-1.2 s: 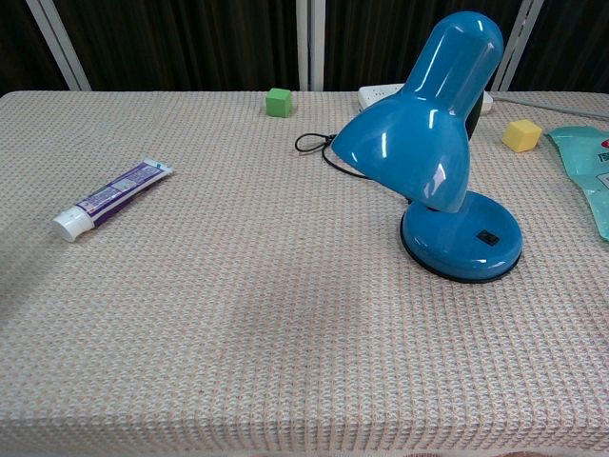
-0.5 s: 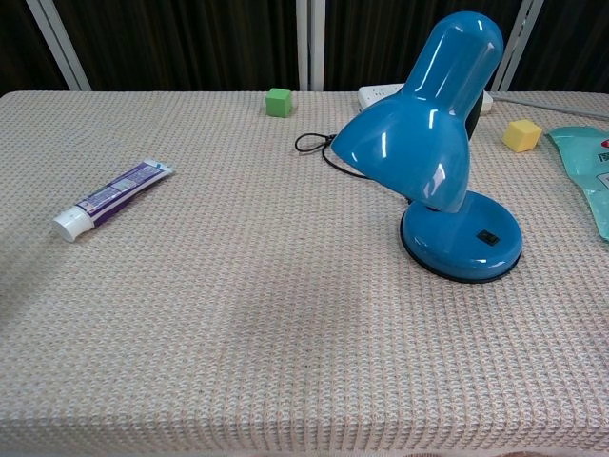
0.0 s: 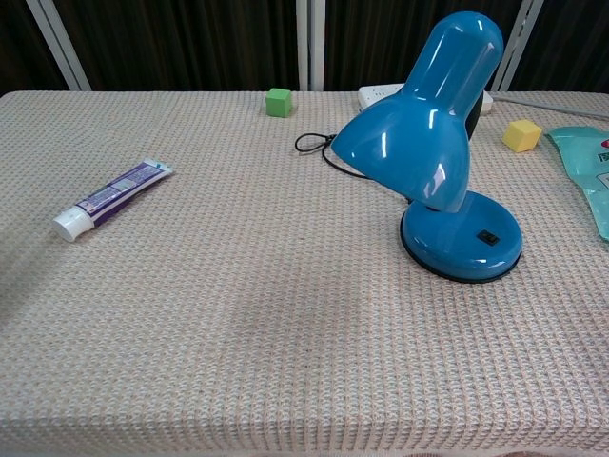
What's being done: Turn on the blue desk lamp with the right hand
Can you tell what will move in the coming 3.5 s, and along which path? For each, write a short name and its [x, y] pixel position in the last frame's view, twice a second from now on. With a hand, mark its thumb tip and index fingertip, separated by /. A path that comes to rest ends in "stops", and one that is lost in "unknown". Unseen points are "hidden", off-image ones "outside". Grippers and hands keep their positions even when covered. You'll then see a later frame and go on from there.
right robot hand: outside [607, 249]/[594, 195] [592, 278]/[513, 229] [570, 273]/[495, 232] [564, 276]/[485, 237] [570, 278]/[489, 234] [582, 261]/[505, 212] outside

